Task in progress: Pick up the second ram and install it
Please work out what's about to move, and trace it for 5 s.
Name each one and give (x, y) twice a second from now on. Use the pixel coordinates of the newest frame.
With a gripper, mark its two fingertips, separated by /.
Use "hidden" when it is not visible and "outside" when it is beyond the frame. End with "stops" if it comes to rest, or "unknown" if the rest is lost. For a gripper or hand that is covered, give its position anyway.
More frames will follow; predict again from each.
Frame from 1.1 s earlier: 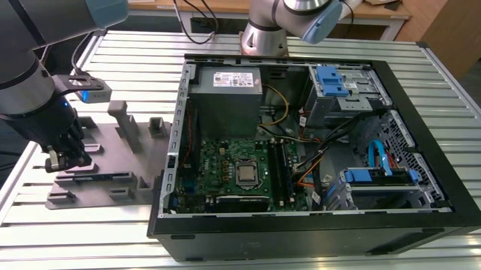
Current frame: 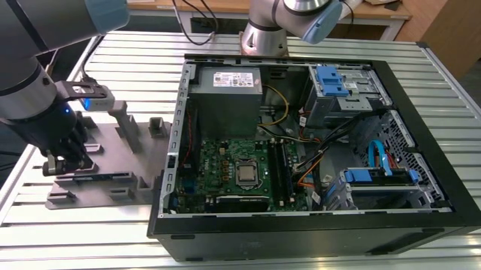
gripper: (86, 167)/(86, 167) (87, 168)/(87, 168) (89, 171)/(89, 171) (89, 171)/(89, 171) (90, 167)/(88, 176) (92, 170)/(90, 178) (94, 172)/(92, 180) (95, 173)/(93, 181) (95, 173)/(93, 181) (94, 176)/(94, 177) (94, 177)/(94, 177)

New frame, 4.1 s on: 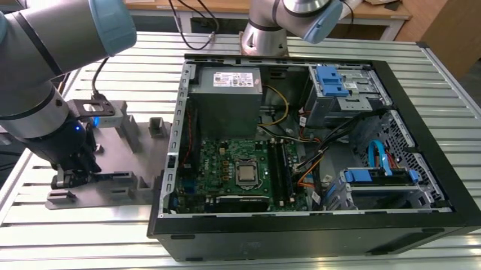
RAM stick: (95, 178) (95, 178) (94, 177) (94, 177) (94, 177) (93, 176) (91, 174) (90, 173) (88, 171) (86, 167) (83, 164)
gripper: (95, 173)/(93, 181) (94, 176)/(94, 177) (94, 177)/(94, 177) (94, 177)/(94, 177) (94, 176)/(94, 177) (93, 175)/(93, 176) (92, 174)/(92, 174) (90, 172)/(90, 172) (88, 170)/(88, 170) (86, 167)/(86, 167) (83, 164)/(83, 164)

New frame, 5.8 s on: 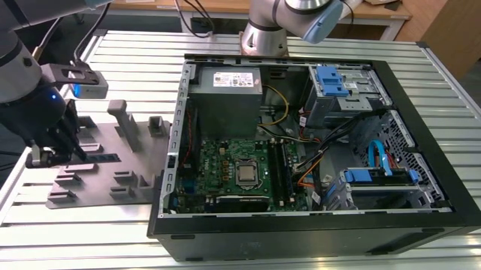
RAM stick: (80, 160) (78, 157) (75, 154) (72, 151) (68, 146) (64, 140) (58, 134) (51, 126) (45, 120) stops
gripper: (79, 159)/(79, 159) (77, 157)/(77, 157) (74, 154)/(74, 154) (71, 150)/(71, 150) (67, 145)/(67, 146) (62, 139)/(62, 140) (56, 133)/(56, 133) (50, 125)/(50, 125) (43, 117)/(43, 117) stops

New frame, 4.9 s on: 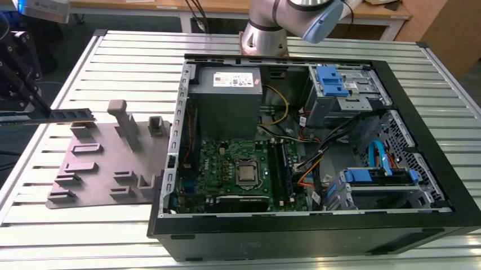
RAM stick: (42, 117) (53, 117) (68, 117) (85, 117) (101, 117) (114, 117) (126, 117) (136, 117) (147, 117) (162, 117) (170, 118)
gripper: (43, 115)/(43, 116) (55, 115)/(55, 116) (71, 116)/(71, 116) (88, 116)/(88, 116) (104, 116)/(104, 116) (118, 116)/(118, 117) (129, 116)/(129, 117) (140, 116)/(140, 117) (151, 117)/(151, 117) (161, 117)/(161, 117) (172, 117)/(172, 117)

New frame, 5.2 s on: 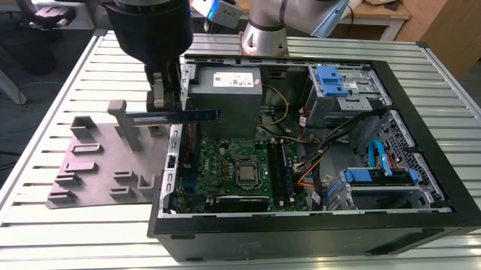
RAM stick: (174, 118) (184, 118) (195, 118) (204, 118) (213, 118) (223, 118) (234, 118) (245, 119) (247, 122) (250, 125) (251, 127)
gripper: (176, 117)/(176, 117) (186, 117)/(186, 117) (197, 117)/(197, 117) (208, 117)/(208, 118) (217, 117)/(217, 118) (226, 117)/(226, 118) (237, 118)/(237, 118) (248, 118)/(248, 118) (252, 121)/(252, 121) (253, 125)/(253, 125) (255, 129)/(255, 129)

